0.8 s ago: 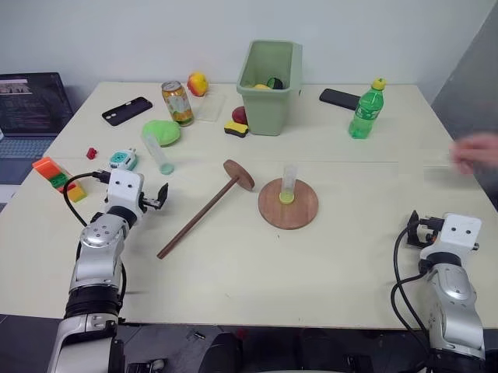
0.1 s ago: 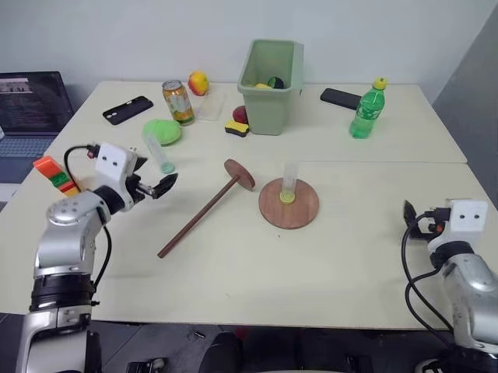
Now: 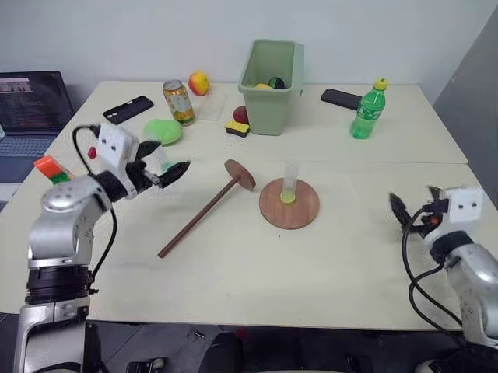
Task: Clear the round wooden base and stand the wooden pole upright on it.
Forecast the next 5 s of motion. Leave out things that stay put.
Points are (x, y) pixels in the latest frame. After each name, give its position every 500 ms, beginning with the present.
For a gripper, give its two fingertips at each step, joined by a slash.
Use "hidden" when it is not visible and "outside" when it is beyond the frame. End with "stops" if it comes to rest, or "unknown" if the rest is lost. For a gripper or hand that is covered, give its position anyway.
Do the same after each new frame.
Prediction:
clear tube with yellow cap: (289, 183) (289, 183) (289, 183) (286, 183) (355, 159) (381, 162) (391, 172) stops
wooden pole with disc top: (212, 204) (212, 204) (212, 204) (212, 204) (212, 204) (210, 204) (208, 205) (208, 205) (208, 205) (209, 206) (236, 166)
left gripper: (161, 142)/(191, 162) (227, 175)/(241, 211) (225, 172)/(242, 208) (227, 169)/(244, 206) (250, 166)/(262, 206) (263, 163)/(273, 205) (267, 163)/(276, 204) (232, 155)/(244, 184) (226, 175)/(237, 196) (224, 189)/(232, 202) (248, 154)/(255, 163)
right gripper: (390, 193)/(428, 186) (292, 185)/(317, 169) (278, 173)/(304, 160) (278, 169)/(293, 162) (348, 143)/(364, 141) (372, 145)/(394, 144) (379, 158)/(411, 157) (366, 151)/(404, 135) (298, 217)/(319, 183) (281, 233)/(299, 197) (289, 230)/(311, 196)

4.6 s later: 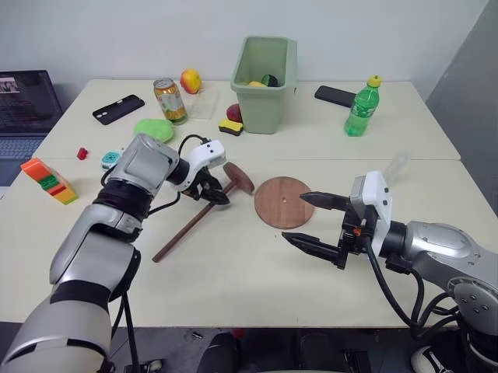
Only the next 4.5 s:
clear tube with yellow cap: (392, 172) (393, 172) (394, 173) (396, 174) (398, 174) (397, 174) (392, 178) (388, 181) (389, 182) (396, 177)
wooden pole with disc top: (209, 206) (242, 156) (275, 106) (296, 84) (297, 121) (299, 122) (297, 130) (296, 137) (293, 138) (299, 133)
left gripper: (223, 191)/(230, 203) (254, 144)/(261, 153) (285, 97)/(291, 102) (305, 79)/(310, 82) (305, 118)/(310, 121) (306, 118)/(310, 121) (304, 131)/(309, 135) (299, 145)/(306, 151) (280, 163)/(291, 173) (256, 164)/(266, 188)
right gripper: (281, 233)/(299, 197) (291, 230)/(313, 196) (301, 227)/(328, 195) (307, 228)/(337, 200) (306, 230)/(337, 204) (305, 225)/(336, 199) (306, 220)/(338, 194) (307, 215)/(338, 190) (309, 215)/(339, 189) (315, 225)/(341, 198)

